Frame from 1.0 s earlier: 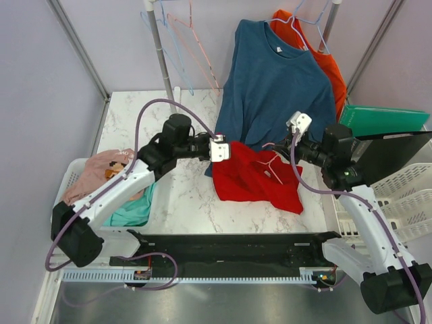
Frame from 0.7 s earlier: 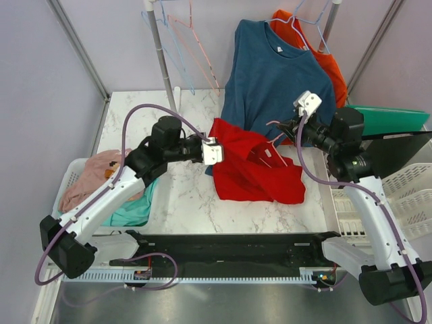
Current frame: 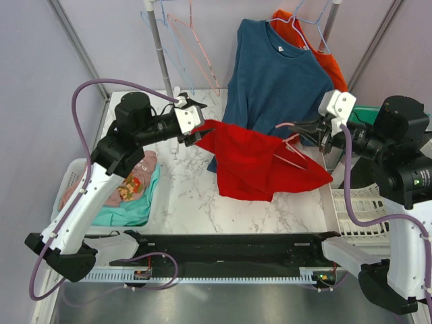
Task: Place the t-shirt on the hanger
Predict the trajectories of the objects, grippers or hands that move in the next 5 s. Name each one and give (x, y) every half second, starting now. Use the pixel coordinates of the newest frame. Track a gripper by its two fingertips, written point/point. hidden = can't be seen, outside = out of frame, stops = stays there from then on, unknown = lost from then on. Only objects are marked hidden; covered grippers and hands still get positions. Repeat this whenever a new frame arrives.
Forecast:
red t-shirt: (258, 161) (259, 170) (260, 176) (257, 174) (256, 169) (252, 170) (250, 172) (248, 173) (248, 179) stops
pink wire hanger: (286, 151) (286, 163) (285, 172) (280, 166) (268, 153) (265, 153) (262, 153) (260, 153) (250, 164) (249, 168) (252, 162)
left gripper: (207, 105)/(215, 130) (201, 131)/(204, 144) (193, 151)/(192, 155) (177, 147)/(181, 155) (220, 132)/(220, 158) (220, 137)/(220, 154) (221, 128)/(220, 160) (247, 148)/(246, 152) (233, 154)/(232, 158) (230, 155)/(228, 159) (233, 146)/(231, 156)
right gripper: (290, 124)/(290, 128) (287, 135)/(287, 140) (285, 144)/(285, 149) (284, 139)/(284, 143) (271, 123)/(271, 128) (270, 127)/(270, 132) (268, 127)/(268, 132) (266, 126)/(266, 131) (272, 159)/(270, 179) (277, 175)/(272, 202) (285, 182)/(279, 203)

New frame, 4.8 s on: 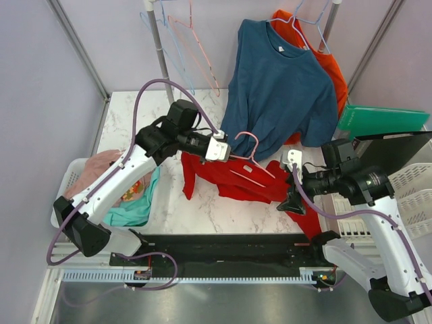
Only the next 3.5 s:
red t-shirt: (248, 184) (250, 179) (256, 171) (261, 132) (256, 92) (250, 88) (254, 93) (258, 93)
pink wire hanger: (250, 167) (255, 156) (264, 143) (270, 89) (267, 33) (263, 33) (266, 38) (270, 38)
left gripper: (232, 153)/(230, 157) (234, 136)/(232, 154) (224, 114)/(227, 144) (204, 111)/(216, 142) (196, 123)/(210, 150) (189, 125)/(206, 149) (181, 122)/(198, 141) (164, 109)/(178, 130)
right gripper: (284, 182)/(277, 208) (287, 181)/(281, 196) (291, 178)/(288, 184) (288, 129)/(285, 136) (276, 76)/(272, 82) (265, 72)/(261, 78) (267, 73)/(268, 85) (285, 86)/(294, 108)

